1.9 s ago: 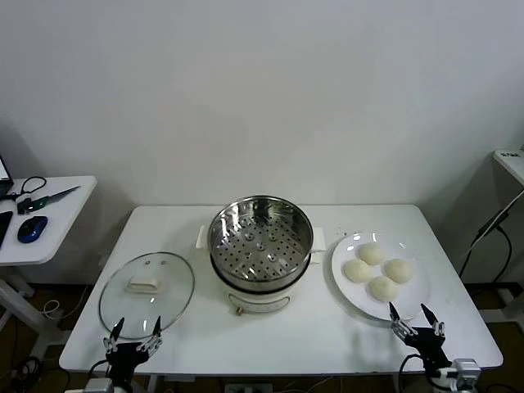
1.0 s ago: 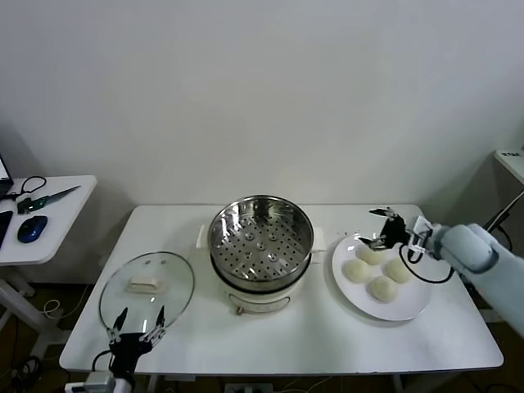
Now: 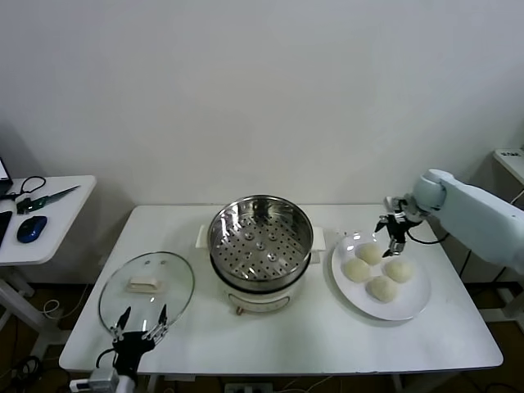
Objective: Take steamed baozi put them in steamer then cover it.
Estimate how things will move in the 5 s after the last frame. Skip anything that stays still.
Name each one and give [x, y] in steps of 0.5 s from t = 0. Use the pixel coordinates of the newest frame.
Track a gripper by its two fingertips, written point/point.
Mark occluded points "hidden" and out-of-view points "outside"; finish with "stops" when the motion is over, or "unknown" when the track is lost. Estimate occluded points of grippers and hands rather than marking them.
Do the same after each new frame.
white baozi: [371, 253] [371, 253] [366, 236] [361, 220] [355, 203] [283, 192] [263, 218] [262, 223] stops
robot's right gripper: [373, 236]/[379, 261] [370, 240]/[375, 264] [367, 243]/[372, 264] [367, 236]/[373, 257] [336, 184]/[351, 204] [262, 195]/[288, 207] [251, 218]/[276, 225] [250, 221]/[274, 227] [248, 208]/[276, 218] [320, 186]/[339, 210] [361, 231]/[369, 259]

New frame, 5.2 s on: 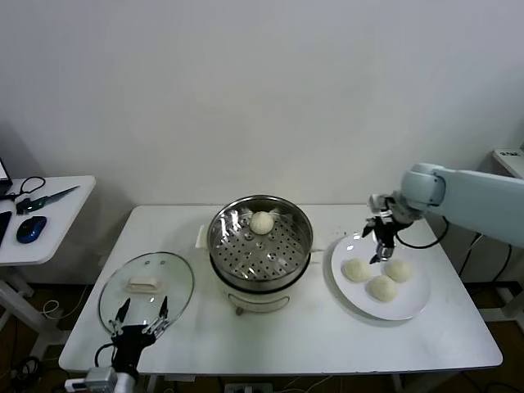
white baozi: [357, 270] [357, 270] [356, 269] [355, 251] [316, 246] [277, 241] [237, 237] [235, 242] stops
robot's right gripper: [363, 242]/[369, 268] [359, 256]/[363, 282] [355, 262]/[358, 282] [353, 238]/[356, 255] [304, 184]/[307, 204] [250, 207]/[251, 228] [239, 229]/[238, 249] [238, 226]/[237, 255] [287, 206]/[290, 235] [374, 230]/[381, 260] [389, 263]/[394, 293]

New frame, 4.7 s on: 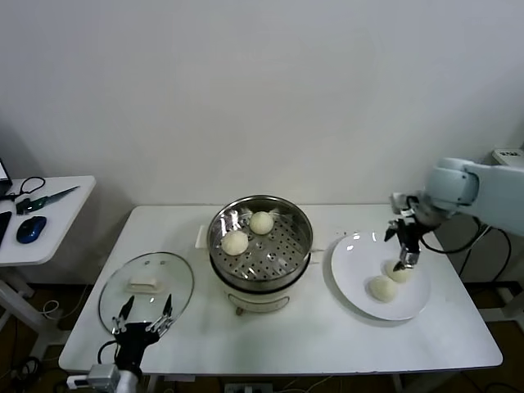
white baozi: [383, 288] [383, 288] [382, 288] [379, 281] [363, 254] [307, 241] [270, 239] [263, 255] [257, 267] stops
robot's right gripper: [386, 247]/[393, 277] [388, 269]/[392, 298] [383, 274]/[385, 303] [380, 277]/[382, 299] [360, 228]/[369, 250] [289, 204]/[312, 219] [253, 250]/[280, 257] [245, 267]/[271, 272] [241, 263]/[273, 269] [303, 203]/[328, 224] [384, 223]/[396, 251]

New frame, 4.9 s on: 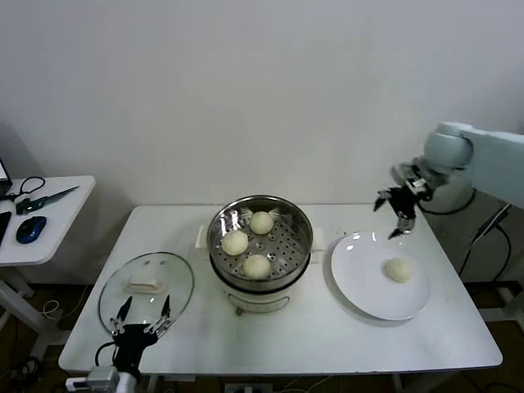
white baozi: [399, 270] [399, 270] [399, 270] [399, 270] [390, 252] [348, 215] [296, 218] [284, 235] [283, 241] [282, 247] [282, 247]
robot's left gripper: [131, 300]/[168, 298] [132, 305]/[169, 303] [131, 308]/[168, 306] [130, 307]/[166, 305] [128, 306]/[165, 304] [133, 300]/[170, 298] [127, 297]/[164, 295] [124, 295]/[161, 293] [125, 296]/[163, 294] [125, 293]/[163, 292] [125, 288]/[163, 287]
robot's right gripper: [376, 215]/[389, 243] [403, 240]/[410, 267] [399, 253]/[405, 279] [395, 259]/[400, 281] [390, 245]/[395, 264] [343, 200]/[349, 221] [291, 209]/[297, 231] [284, 226]/[290, 247] [283, 232]/[290, 257] [288, 208]/[296, 236] [325, 148]/[313, 174]

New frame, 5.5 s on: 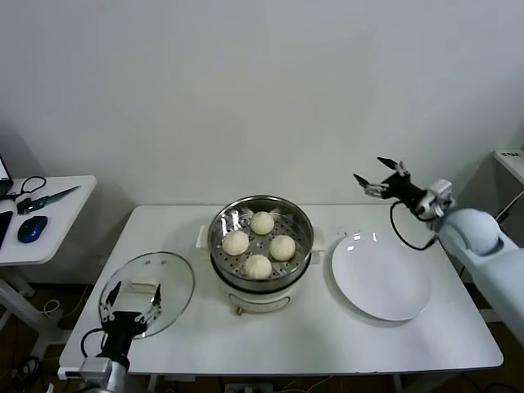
glass lid with white handle: [147, 295] [147, 295] [147, 295] [147, 295] [147, 295] [144, 292] [138, 286] [124, 250] [175, 232] [237, 227] [269, 231]
robot's left gripper: [120, 284]/[159, 286] [99, 282]/[139, 289] [106, 286]/[127, 301] [128, 280]/[137, 296] [135, 267]/[141, 284] [139, 268]/[142, 278] [136, 271]/[137, 273] [109, 234]/[111, 235] [148, 202]/[149, 204] [223, 198]/[224, 200] [262, 203]/[263, 205]
robot's right gripper: [379, 159]/[354, 175] [421, 252]/[392, 257] [434, 283]/[402, 284] [430, 293]/[398, 293] [434, 295]/[400, 295] [430, 295]/[396, 295] [428, 291]/[394, 292] [425, 288]/[391, 289] [416, 286]/[383, 287] [417, 284]/[384, 285] [422, 284]/[389, 285]

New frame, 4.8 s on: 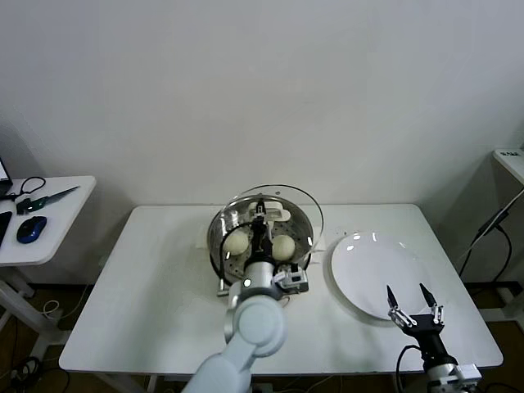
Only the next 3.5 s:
glass lid with white handle: [271, 228] [267, 236] [265, 237] stops
robot's left gripper: [254, 200]/[255, 202] [262, 210]/[262, 212] [254, 212]/[254, 214] [256, 212]/[256, 214] [255, 212]/[255, 217] [249, 212]/[257, 232] [184, 206]/[215, 224] [130, 257]/[167, 262]

